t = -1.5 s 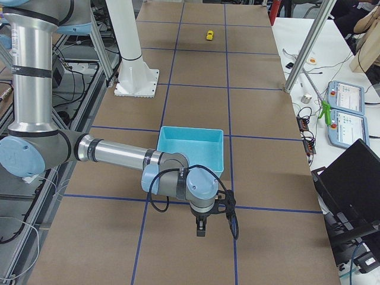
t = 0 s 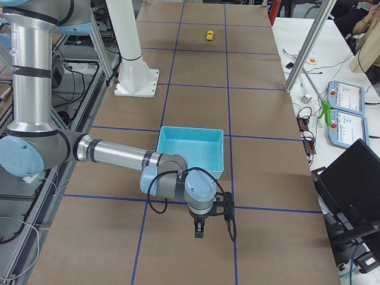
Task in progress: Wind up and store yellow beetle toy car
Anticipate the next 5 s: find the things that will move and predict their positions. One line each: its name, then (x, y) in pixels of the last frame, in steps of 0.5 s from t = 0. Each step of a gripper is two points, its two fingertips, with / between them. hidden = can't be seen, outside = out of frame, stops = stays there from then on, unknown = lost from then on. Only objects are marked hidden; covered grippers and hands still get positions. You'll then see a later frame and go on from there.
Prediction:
robot's left gripper: outside/(205, 1) outside/(210, 1) (220, 4)/(213, 7) (222, 13)/(212, 13) (221, 19)/(210, 18) (217, 19)/(206, 19) (215, 25)/(204, 24) (216, 31)/(206, 30) (217, 33)/(207, 32) (216, 35)/(206, 34) (215, 37)/(205, 36)

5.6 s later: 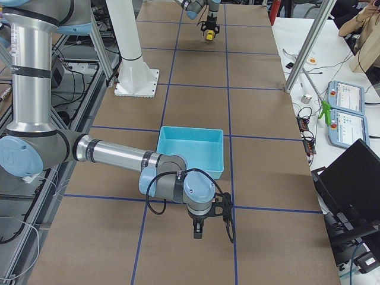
yellow beetle toy car: (210, 36) (209, 35) (209, 35) (208, 34) (208, 32) (208, 35) (207, 38) (206, 41) stops
robot's left gripper: (214, 39)/(204, 37) (214, 39)/(204, 37) (213, 39)/(205, 38) (211, 39)/(206, 38) (211, 36)/(205, 36) (212, 38)/(206, 38) (210, 43)/(204, 43) (208, 46)/(202, 45) stops

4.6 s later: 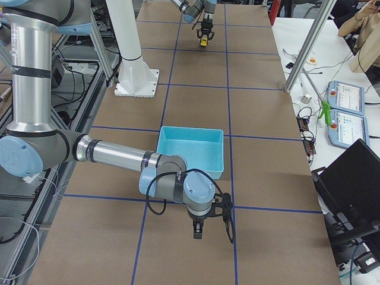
yellow beetle toy car: (204, 42) (204, 41) (204, 40) (204, 40) (204, 39) (205, 38) (205, 37) (205, 36) stops
robot's left gripper: (206, 46)/(200, 45) (206, 46)/(200, 45) (206, 45)/(200, 44) (207, 45)/(201, 44) (207, 44)/(201, 43) (207, 43)/(202, 42) (208, 42)/(202, 41) stops

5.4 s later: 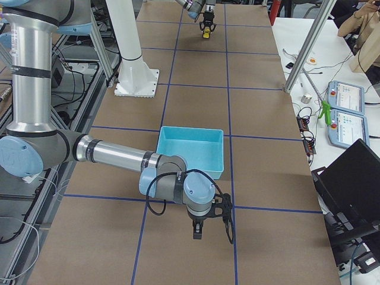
yellow beetle toy car: (207, 33) (207, 33) (207, 32) (206, 34) (204, 44) (202, 54) (197, 80) (187, 122) (186, 123) (185, 125) (185, 126)
robot's left gripper: (209, 38)/(203, 37) (209, 37)/(203, 36) (209, 36)/(204, 36) (209, 35)/(204, 35) (210, 34)/(204, 34) (213, 32)/(203, 31) (213, 31)/(203, 30) (217, 26)/(207, 26) (220, 22)/(210, 22) (222, 16)/(214, 18) (222, 7)/(216, 10)
robot's right gripper: (199, 208)/(198, 232) (199, 208)/(198, 232) (199, 208)/(198, 232) (199, 208)/(198, 232) (199, 208)/(198, 232) (199, 208)/(198, 232) (199, 208)/(198, 232) (199, 208)/(198, 232) (199, 208)/(198, 232) (200, 207)/(199, 231) (206, 190)/(210, 211)

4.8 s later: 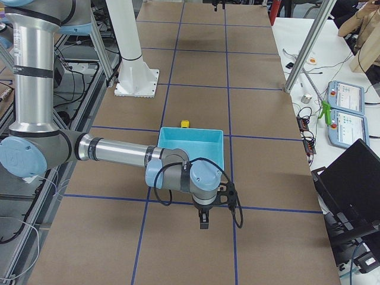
robot's left gripper: (223, 10)/(216, 12) (219, 1)/(214, 5) outside/(209, 0) stops
robot's right gripper: (203, 198)/(205, 221) (213, 169)/(221, 187) (221, 132)/(233, 145) (214, 112)/(228, 123) (206, 103)/(219, 112) (194, 94)/(207, 102) (181, 104)/(195, 110) (174, 118)/(190, 119) (179, 125)/(194, 124) (182, 126)/(197, 126) (181, 129)/(196, 128)

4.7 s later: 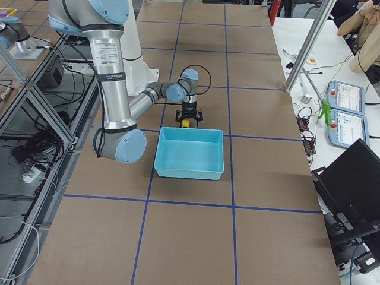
yellow beetle toy car: (185, 126) (189, 125) (192, 124) (198, 122) (204, 121) (201, 133) (200, 144) (200, 153) (199, 156) (199, 159) (198, 161)
robot's right gripper: (182, 127)/(197, 127) (181, 129)/(196, 129) (187, 129)/(194, 129) (195, 123)/(202, 123) (203, 118)/(211, 118) (197, 133)/(206, 133) (193, 146)/(202, 147) (194, 148)/(208, 149) (195, 146)/(214, 148) (208, 159)/(228, 165) (204, 187)/(221, 203)

